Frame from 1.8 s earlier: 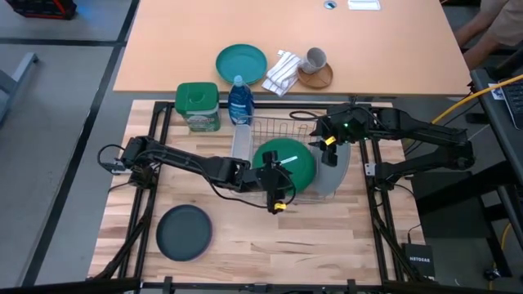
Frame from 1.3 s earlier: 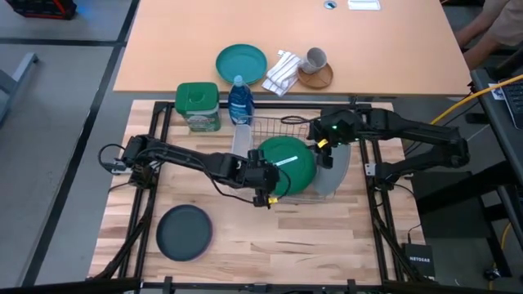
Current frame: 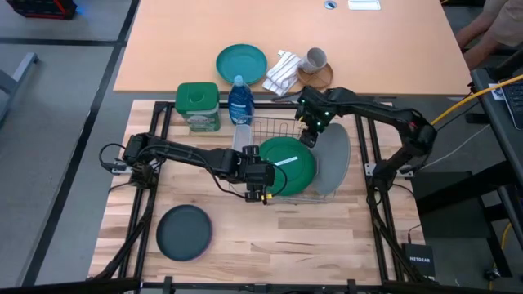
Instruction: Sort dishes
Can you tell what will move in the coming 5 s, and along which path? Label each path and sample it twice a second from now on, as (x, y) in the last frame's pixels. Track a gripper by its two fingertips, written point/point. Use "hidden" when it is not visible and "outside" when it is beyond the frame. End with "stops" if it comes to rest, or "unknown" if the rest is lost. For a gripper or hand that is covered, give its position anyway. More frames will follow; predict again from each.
robot's right gripper: (302, 141)/(305, 136) (300, 145)/(303, 140) (299, 142)/(302, 138) (299, 142)/(302, 137) (300, 145)/(304, 141) (303, 146)/(307, 141) (296, 142)/(299, 138) (295, 147)/(299, 142) (299, 151)/(304, 146) stops

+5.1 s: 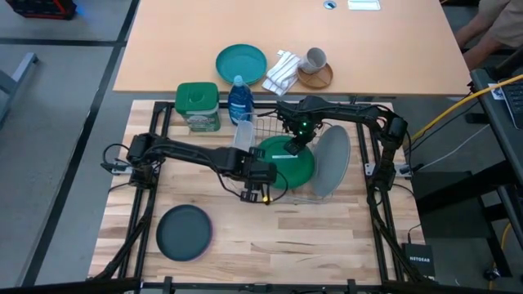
green plate: (284, 163) (284, 163) (284, 163) (284, 163) (284, 163) (284, 163) (285, 162) (285, 161) (285, 158) (287, 154) (291, 151)
robot's left gripper: (262, 172)/(261, 179) (263, 168)/(259, 174) (263, 166)/(257, 170) (260, 174)/(254, 177) (265, 175)/(258, 177) (260, 177)/(257, 178) (257, 183)/(257, 183) (260, 178)/(260, 178) (265, 171)/(265, 171) (266, 165)/(266, 165) (272, 155)/(272, 155)

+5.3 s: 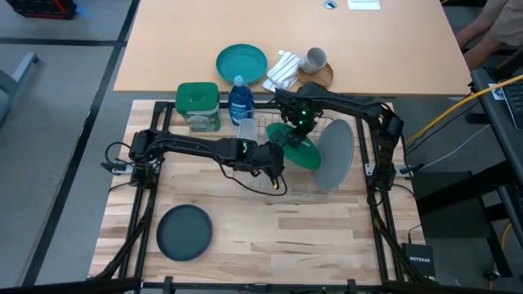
green plate: (293, 146) (297, 140) (297, 140) (300, 139) (302, 138) (303, 137) (307, 137) (310, 143) (314, 150) stops
robot's left gripper: (278, 147)/(278, 147) (284, 132)/(284, 132) (283, 129)/(283, 129) (283, 127)/(283, 127) (291, 124)/(291, 125) (293, 123)/(292, 123) (296, 119)/(296, 119) (299, 123)/(299, 123) (302, 132)/(302, 132) (304, 136)/(303, 137) (288, 146)/(288, 146)
robot's right gripper: (299, 141)/(303, 135) (302, 132)/(306, 127) (306, 124)/(311, 118) (314, 118)/(319, 112) (320, 120)/(326, 115) (322, 133)/(328, 128) (322, 142)/(327, 137) (318, 150)/(323, 147) (317, 151)/(322, 147) (316, 129)/(320, 125) (319, 115)/(323, 109)

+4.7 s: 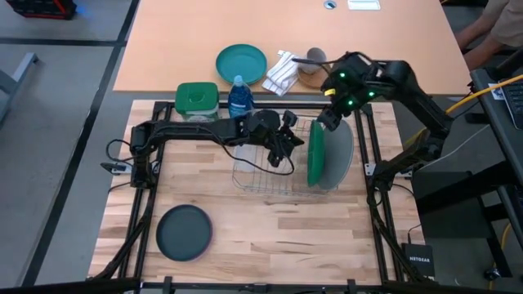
dark slate plate: (184, 233) (184, 233) (184, 233) (184, 233) (184, 233) (184, 233) (184, 233) (184, 232) (185, 233) (200, 236) (217, 235)
pink plate: (186, 233) (186, 233) (186, 233) (186, 233) (186, 233) (186, 233) (186, 233) (186, 232) (186, 233) (201, 236) (212, 239)
robot's left gripper: (304, 142)/(304, 142) (269, 158)/(268, 158) (217, 183)/(218, 187) (205, 191)/(205, 200) (198, 202)/(197, 209) (194, 200)/(192, 207) (196, 201)/(193, 208) (196, 205)/(195, 206) (195, 205)/(195, 206) (206, 206)/(206, 206) (216, 208)/(216, 208)
robot's right gripper: (317, 120)/(322, 115) (318, 115)/(322, 109) (312, 110)/(315, 104) (311, 113)/(314, 106) (308, 139)/(309, 131) (319, 164)/(323, 155) (313, 188)/(317, 180) (302, 202)/(304, 195) (299, 203)/(302, 196) (297, 206)/(299, 199) (294, 215)/(296, 207)

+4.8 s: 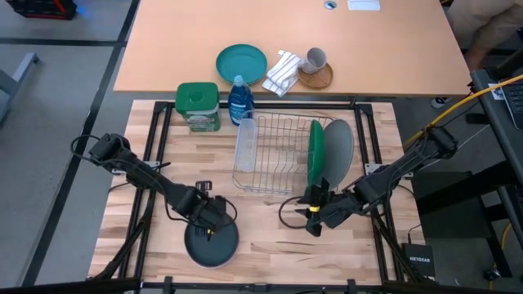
dark slate plate: (211, 238) (226, 231) (242, 223) (268, 217) (280, 238) (282, 209) (281, 167) (290, 157) (297, 154) (302, 151) (304, 150)
robot's left gripper: (213, 209)/(213, 209) (222, 208)/(222, 208) (236, 197)/(236, 197) (263, 184)/(263, 184) (286, 205)/(286, 205) (288, 169)/(288, 169) (290, 136)/(290, 136) (296, 126)/(296, 126) (299, 125)/(299, 125) (302, 125)/(302, 125) (306, 130)/(306, 130)
robot's right gripper: (295, 211)/(297, 203) (291, 218)/(293, 210) (290, 220)/(291, 212) (303, 209)/(303, 200) (324, 194)/(321, 184) (330, 190)/(328, 180) (329, 186)/(328, 176) stops

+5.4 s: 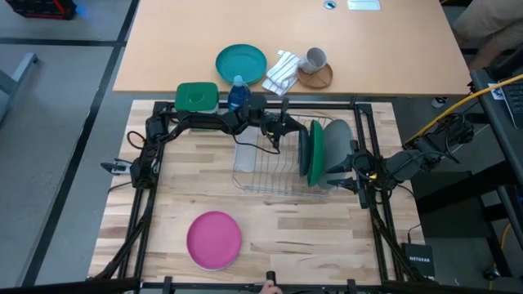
robot's left gripper: (305, 128)/(305, 128) (303, 133)/(303, 133) (305, 135)/(304, 137) (306, 133)/(304, 139) (300, 124)/(299, 131) (248, 170)/(247, 177) (218, 200)/(216, 207) (219, 201)/(217, 208) (219, 204)/(218, 211) stops
robot's right gripper: (327, 183)/(326, 173) (327, 183)/(326, 173) (327, 183)/(326, 173) (327, 183)/(326, 173) (326, 185)/(324, 175) (298, 214)/(298, 204) (273, 253)/(272, 243) (264, 261)/(263, 251) stops

